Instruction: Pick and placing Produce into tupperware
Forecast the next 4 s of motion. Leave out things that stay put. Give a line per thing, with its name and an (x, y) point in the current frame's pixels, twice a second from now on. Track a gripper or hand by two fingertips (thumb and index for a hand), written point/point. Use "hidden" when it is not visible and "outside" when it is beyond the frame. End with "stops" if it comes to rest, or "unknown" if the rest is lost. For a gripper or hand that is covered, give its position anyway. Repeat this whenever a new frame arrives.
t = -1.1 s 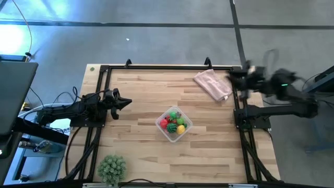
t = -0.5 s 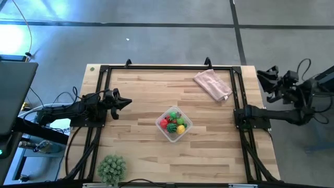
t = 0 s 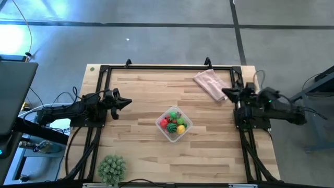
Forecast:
human hand: outside outside outside outside outside outside outside (0, 152)/(7, 149) (0, 143)/(8, 141)
robot's right gripper: (222, 89)/(222, 89) (213, 96)/(213, 96) (210, 99)/(210, 99) stops

